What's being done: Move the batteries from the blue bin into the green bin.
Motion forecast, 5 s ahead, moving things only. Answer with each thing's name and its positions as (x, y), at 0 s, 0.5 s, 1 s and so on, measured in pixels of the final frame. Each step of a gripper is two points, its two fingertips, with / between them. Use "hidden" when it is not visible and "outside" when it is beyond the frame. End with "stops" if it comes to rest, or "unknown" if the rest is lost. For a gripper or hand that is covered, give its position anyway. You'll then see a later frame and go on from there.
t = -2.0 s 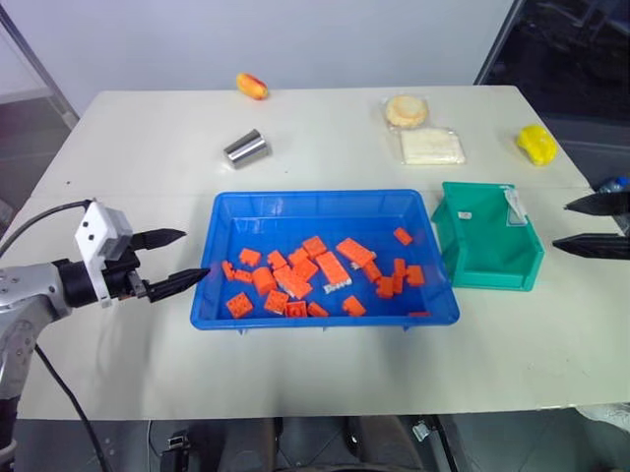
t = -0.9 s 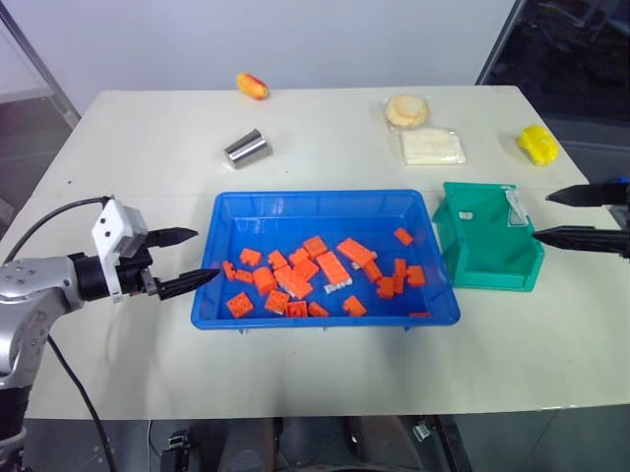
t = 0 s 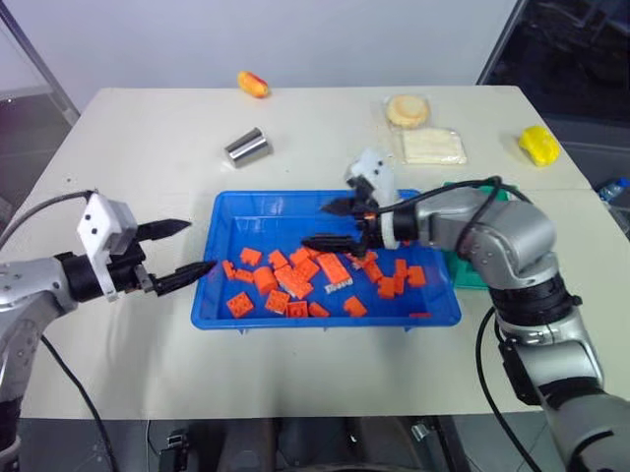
grey battery: (288, 289) (285, 289) (285, 289) (283, 298) (283, 305) (283, 305) hidden (290, 290) (294, 290) (373, 200) (475, 227)
long orange brick: (292, 282) (290, 281) (290, 281) (290, 275) (289, 272) (289, 272) (290, 272) (294, 269) stops
left gripper: (192, 223)/(218, 262) (204, 229)/(227, 268) (204, 225)/(230, 264) (203, 222)/(231, 260) (205, 220)/(233, 258) (206, 219)/(235, 258) (207, 222)/(235, 261) (207, 227)/(236, 265) (206, 224)/(234, 263) (238, 199)/(260, 241) (273, 195)/(288, 237)
right gripper: (320, 208)/(300, 242) (294, 257)/(282, 295) (293, 256)/(283, 295) (292, 267)/(289, 276) (285, 253)/(285, 265) (275, 253)/(274, 288) (282, 265)/(279, 304) (288, 276)/(294, 316) (285, 286)/(286, 297) (364, 195)/(362, 207) (480, 206)/(471, 224)

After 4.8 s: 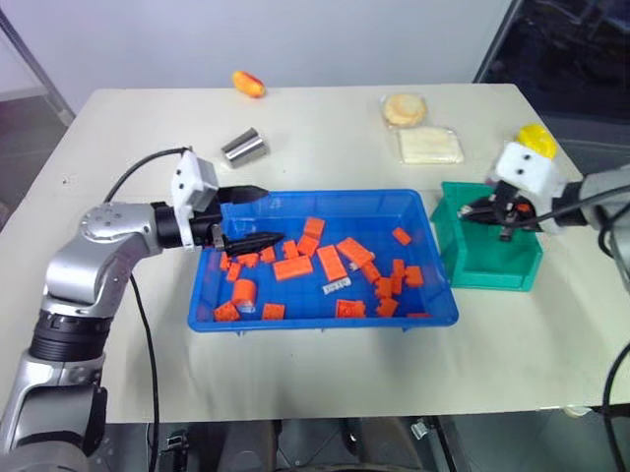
grey battery: (471, 208) (480, 256) hidden hidden hidden hidden (489, 269) (484, 266) (477, 263) (474, 263) hidden
grey battery: (337, 285) (340, 285) (341, 285) (343, 285) (343, 285) (343, 284) (355, 194) (434, 204) (482, 238) (471, 252) hidden
grey battery: (362, 262) (365, 262) (367, 262) (368, 262) hidden hidden (375, 264) (370, 262) (364, 261) (365, 261) (371, 262)
long orange brick: (354, 253) (357, 253) (360, 253) (362, 253) hidden hidden (367, 254) (362, 253) (355, 252) (357, 252) (363, 252)
left gripper: (270, 193)/(285, 235) (279, 199)/(293, 241) (267, 210)/(283, 253) (260, 221)/(277, 266) (257, 216)/(276, 261) (258, 212)/(279, 256) (259, 204)/(281, 248) (270, 204)/(287, 249) (271, 203)/(286, 247) (248, 199)/(269, 240) (223, 199)/(249, 236)
right gripper: (464, 206)/(460, 216) (505, 206)/(487, 235) (423, 225)/(410, 261) (352, 251)/(345, 293) (337, 270)/(329, 309) (333, 277)/(330, 293) (348, 187)/(344, 198) (434, 186)/(424, 200) (473, 182)/(451, 201) (413, 177)/(382, 200) (372, 226)/(345, 248)

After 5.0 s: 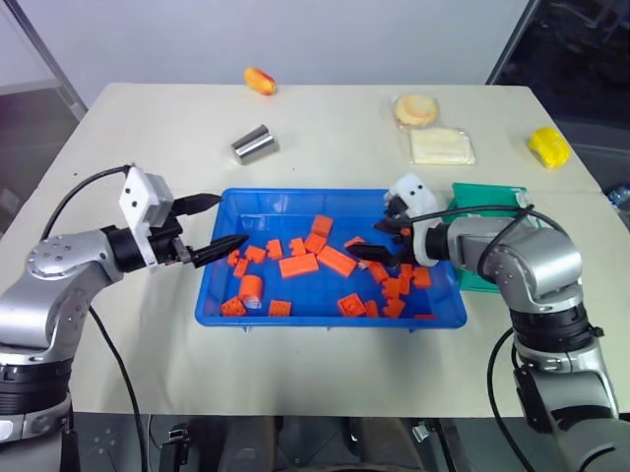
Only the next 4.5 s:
grey battery: (371, 262) (371, 262) (384, 276) (393, 285) (393, 285) (393, 285) (392, 285) (389, 285) (392, 207) (451, 185)
long orange brick: (298, 265) (298, 265) (283, 270) (273, 273) stops
long orange brick: (337, 261) (335, 261) (322, 284) (313, 299) stops
long orange brick: (363, 252) (363, 252) (347, 278) (338, 296) stops
left gripper: (223, 199)/(249, 236) (225, 197)/(251, 235) (226, 195)/(252, 233) (228, 196)/(254, 234) (233, 199)/(257, 237) (235, 203)/(259, 241) (235, 204)/(260, 242) (235, 202)/(261, 241) (241, 188)/(266, 229) (278, 180)/(295, 222)
right gripper: (372, 226)/(345, 248) (373, 237)/(350, 259) (370, 245)/(358, 258) (397, 228)/(385, 253) (405, 226)/(406, 264) (391, 251)/(408, 291) (378, 262)/(400, 299) (377, 274)/(390, 295) (387, 203)/(389, 215) (449, 180)/(446, 191)

